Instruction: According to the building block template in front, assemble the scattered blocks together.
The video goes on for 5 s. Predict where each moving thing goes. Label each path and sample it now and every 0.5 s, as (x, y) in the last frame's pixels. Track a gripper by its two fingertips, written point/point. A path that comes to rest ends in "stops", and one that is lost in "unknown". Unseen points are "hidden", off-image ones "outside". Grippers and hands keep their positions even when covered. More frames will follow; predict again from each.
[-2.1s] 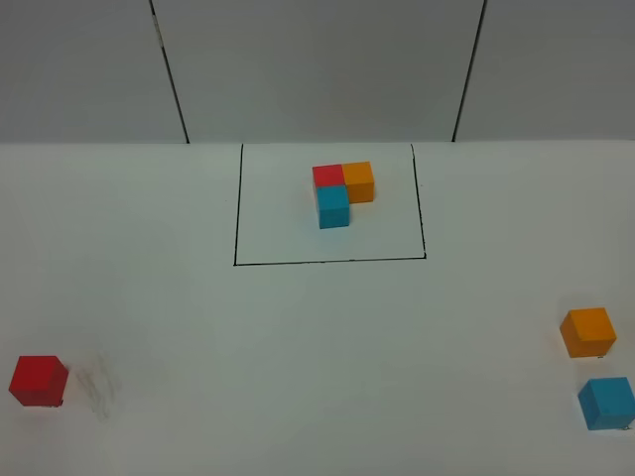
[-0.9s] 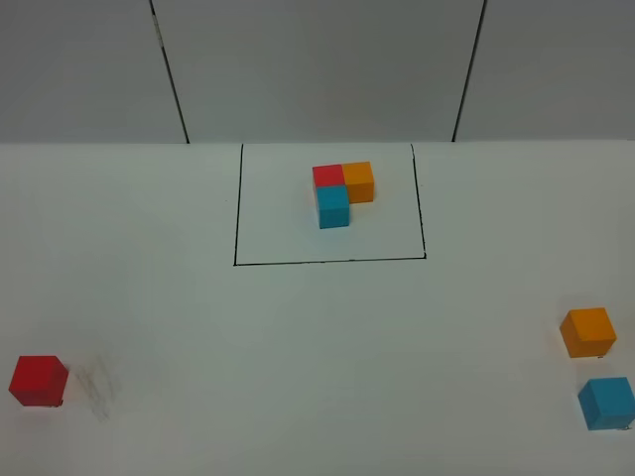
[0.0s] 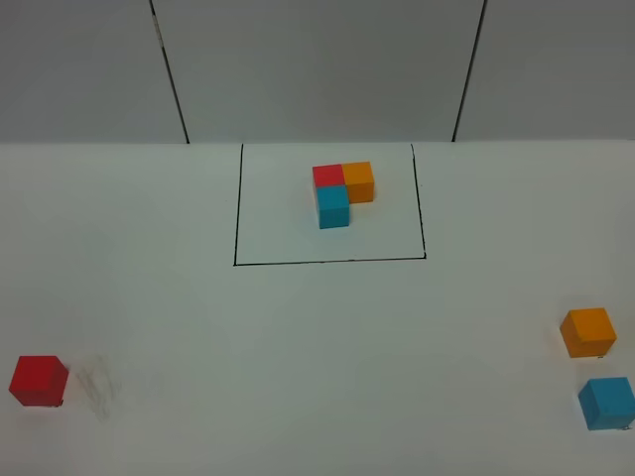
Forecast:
left gripper: outside outside outside outside outside outside (27, 374)/(0, 372) (41, 382)/(0, 380) (47, 385)/(1, 383) stops

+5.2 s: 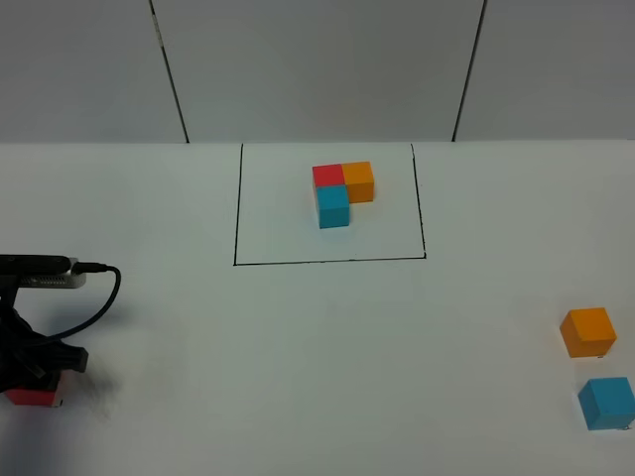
red cube: (35, 381) (32, 375) (30, 370) (51, 337) (89, 300) (117, 279) (137, 275) (195, 275) (255, 282) (278, 293) (285, 300)
left gripper: (51, 387)/(6, 385) (48, 382)/(12, 380) (47, 377)/(10, 375) (66, 344)/(35, 331) (98, 311)/(78, 286) (120, 297)/(114, 267) (138, 293)/(133, 264) (196, 292)/(192, 262) (256, 299)/(253, 269) (281, 310)/(279, 280) (288, 317)/(286, 288)

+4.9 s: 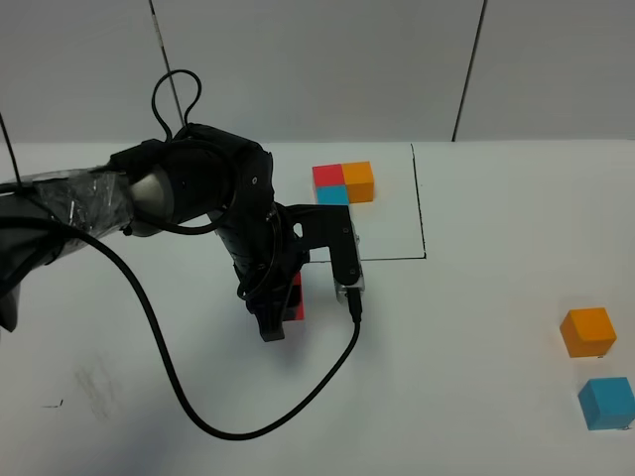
red cube: (285, 296) (285, 316) stops
left gripper: (288, 313)/(286, 284) (288, 333)/(286, 304) (287, 340)/(285, 300) (287, 347)/(284, 296) (287, 350)/(284, 291) (285, 321)/(276, 264) (249, 278)/(224, 229) (143, 230)/(103, 195) outside outside outside

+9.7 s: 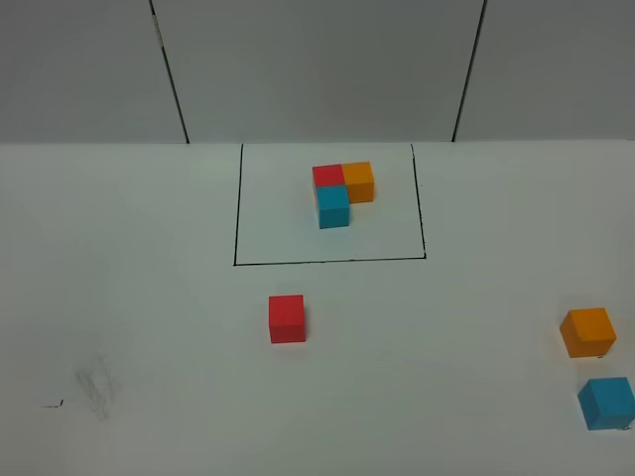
right gripper: outside outside outside outside (632, 395)/(633, 399) (623, 339)/(633, 344) (597, 299)/(633, 302) (571, 259)/(633, 261) (558, 273)/(633, 274) (559, 301)/(633, 301) (550, 314)/(633, 312)

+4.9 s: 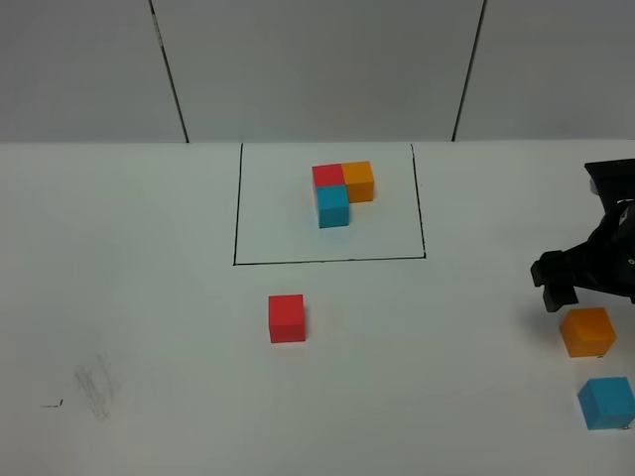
orange cube: (587, 332) (587, 332) (587, 332) (583, 332) (578, 329) (598, 308) (570, 312) (482, 291) (427, 263) (392, 283) (366, 293)
right gripper: (552, 309)/(633, 308) (542, 338)/(623, 332) (538, 340)/(619, 333) (545, 347)/(607, 338) (557, 343)/(597, 336) (577, 324)/(617, 313) (555, 328)/(587, 309) (473, 313)/(494, 284) (420, 289)/(435, 257) (388, 307)/(397, 274) (364, 316)/(368, 283)

